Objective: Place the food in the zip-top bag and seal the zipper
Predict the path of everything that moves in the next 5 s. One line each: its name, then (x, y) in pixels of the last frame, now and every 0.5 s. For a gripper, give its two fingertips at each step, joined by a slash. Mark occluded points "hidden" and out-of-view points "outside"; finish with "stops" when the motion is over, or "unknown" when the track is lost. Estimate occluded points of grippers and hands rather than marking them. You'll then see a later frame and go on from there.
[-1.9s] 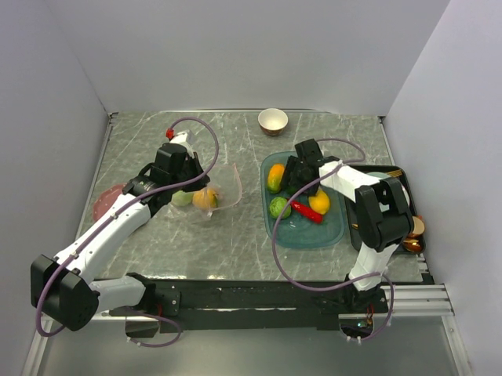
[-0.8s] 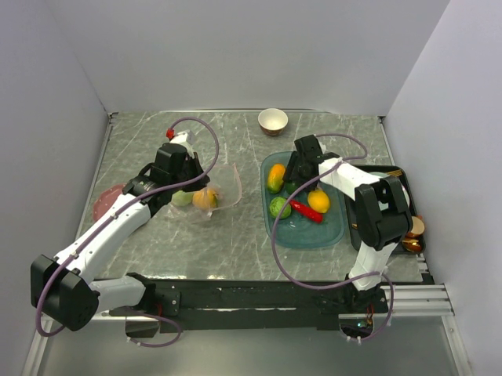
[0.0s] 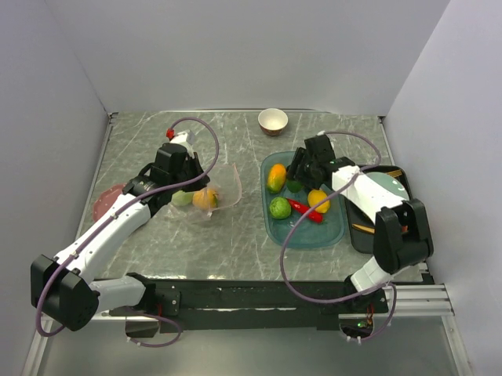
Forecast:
clear zip-top bag: (204, 193) (204, 193) (204, 193) (204, 193) (204, 193) (203, 193) (201, 192) (198, 188) (197, 187) (197, 186) (179, 171)
pale green cabbage: (182, 196) (182, 196) (182, 196) (182, 196) (182, 196) (181, 196) (179, 195) (176, 194) (175, 194) (174, 194) (160, 189)
small orange pumpkin: (206, 199) (206, 199) (206, 199) (206, 199) (205, 199) (204, 198) (200, 196) (197, 193) (196, 192) (195, 191) (182, 184)
dark green lime: (294, 183) (293, 180) (273, 185) (243, 184) (226, 187) (224, 194) (216, 196) (211, 190) (210, 188) (210, 187) (191, 171)
robot's left gripper: (208, 179)/(208, 179) (208, 178)/(208, 178) (209, 179)/(209, 179) (210, 179)/(210, 179) (209, 179)/(209, 179) (207, 177)/(207, 177) (201, 174)/(201, 174) (193, 170)/(193, 170) (195, 172)/(195, 172) (193, 170)/(193, 170) (149, 149)/(149, 149)
robot's right gripper: (288, 176)/(304, 183) (286, 171)/(301, 179) (267, 181)/(281, 189) (233, 175)/(249, 180) (215, 181)/(231, 184) (213, 189)/(230, 190) (213, 183)/(236, 185) (248, 179)/(271, 185) (227, 187)/(248, 192) (231, 185)/(231, 186) (193, 144)/(195, 144)

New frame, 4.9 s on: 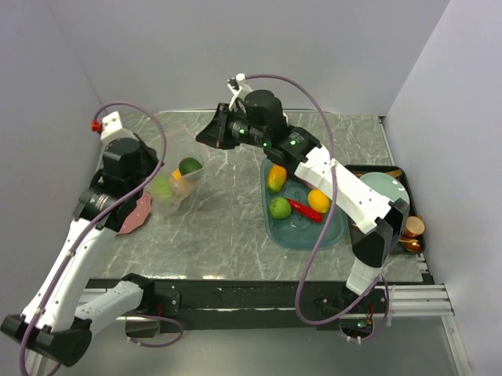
clear zip-top bag: (180, 168) (179, 185) (179, 183) (183, 183) (186, 180) (189, 176) (198, 183) (226, 192) (220, 188) (217, 180) (195, 159)
pale green cabbage: (161, 186) (158, 204) (158, 204) (165, 200) (170, 193) (176, 185) (180, 185) (212, 196) (215, 194) (216, 190) (194, 166)
small orange pumpkin: (182, 181) (180, 197) (180, 197) (186, 197) (192, 192) (197, 187) (201, 194) (227, 209) (222, 208) (216, 207) (191, 183)
dark green lime: (191, 168) (194, 185) (195, 183) (201, 183) (189, 191) (173, 201) (178, 205) (208, 219) (205, 218) (202, 212) (186, 189)
robot's left gripper: (153, 150)/(154, 150) (159, 155)/(159, 155) (168, 157)/(168, 157) (176, 158)/(177, 158) (166, 141)/(166, 141) (170, 152)/(170, 152) (186, 160)/(186, 160) (200, 165)/(200, 165) (200, 159)/(200, 159) (204, 151)/(204, 151) (175, 134)/(175, 134)
robot's right gripper: (197, 138)/(198, 138) (200, 167)/(219, 167) (210, 164)/(231, 165) (215, 177)/(215, 177) (218, 140)/(218, 140) (213, 168)/(213, 168) (231, 190)/(246, 190) (261, 179)/(281, 184) (243, 171)/(264, 174) (235, 172)/(236, 173) (199, 145)/(199, 145)

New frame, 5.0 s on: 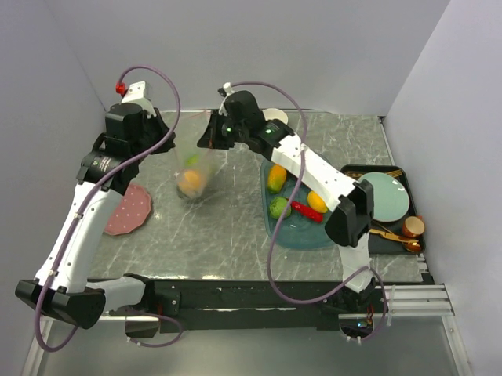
clear zip-top bag: (195, 159) (177, 192) (180, 193) (196, 192) (199, 193) stops
pale green cabbage: (194, 165) (169, 187) (170, 186) (173, 190) (174, 192) stops
small orange pumpkin: (191, 183) (181, 203) (183, 204) (185, 208) stops
dark green lime: (186, 189) (163, 210) stops
bumpy green fruit: (280, 208) (280, 208) (280, 208) (280, 208) (280, 208) (280, 208) (280, 208) (280, 208) (280, 208) (281, 203) (282, 196)
robot's left gripper: (174, 134)/(174, 134) (185, 160)/(185, 160) (199, 165)/(199, 165) (204, 172)/(204, 172) (213, 175)/(213, 175) stops
robot's right gripper: (198, 145)/(198, 145) (200, 174)/(214, 176) (206, 172)/(227, 174) (248, 169)/(271, 174) (272, 201)/(295, 208) (270, 203)/(292, 212) (273, 200)/(291, 210) (274, 205)/(289, 213) (273, 204)/(288, 212) (274, 201)/(290, 209) (276, 193)/(293, 201)

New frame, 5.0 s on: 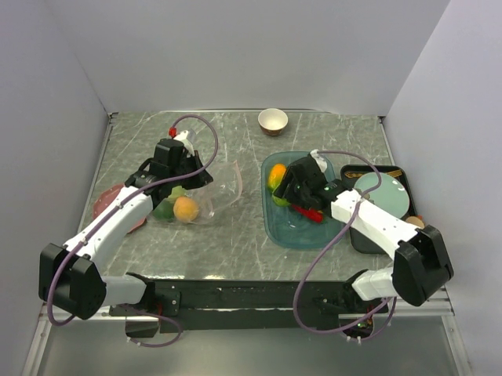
bumpy green fruit: (282, 196) (272, 190) (238, 180) (225, 186) (213, 194) (203, 197) (198, 192) (195, 189) stops
robot's right gripper: (276, 193)/(293, 201) (265, 188)/(282, 194) (231, 179)/(248, 182) (217, 187)/(234, 188) (220, 178)/(244, 181) (262, 180)/(287, 188) (298, 196)/(322, 208) (307, 194)/(330, 208) (306, 200)/(329, 211) (303, 200)/(326, 211) (308, 188)/(331, 201)

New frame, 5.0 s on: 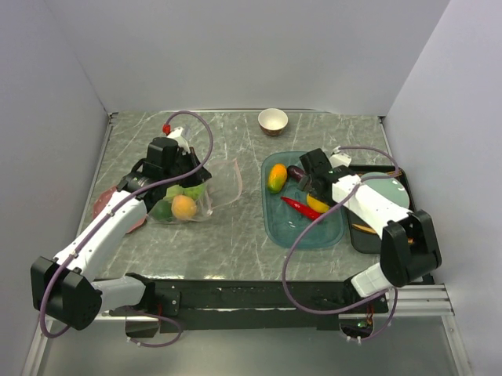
yellow lemon: (318, 201) (318, 201) (312, 196) (313, 195) hidden hidden hidden (313, 189) hidden (310, 189) (316, 200)
robot's right gripper: (309, 189)/(332, 202) (305, 198)/(328, 208) (293, 194)/(315, 203) (299, 184)/(322, 194) (296, 192)/(319, 201) (292, 195)/(313, 203) (298, 178)/(322, 187) (300, 186)/(322, 194) (298, 191)/(315, 197) (299, 179)/(322, 185) (300, 184)/(322, 188)

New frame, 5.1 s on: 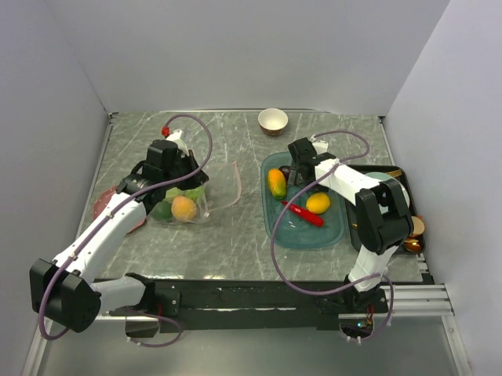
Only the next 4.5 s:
yellow lemon: (318, 203) (317, 203) (317, 204) (316, 203) (308, 197) (271, 191) (236, 186) (225, 192) (215, 198) (207, 201)
robot's right gripper: (299, 184)/(322, 189) (306, 182)/(328, 195) (308, 199)/(329, 212) (311, 200)/(325, 209) (305, 192)/(320, 201) (274, 179)/(289, 185) (229, 186)/(244, 188) (220, 188)/(235, 190) (227, 183)/(251, 186) (279, 182)/(303, 190)

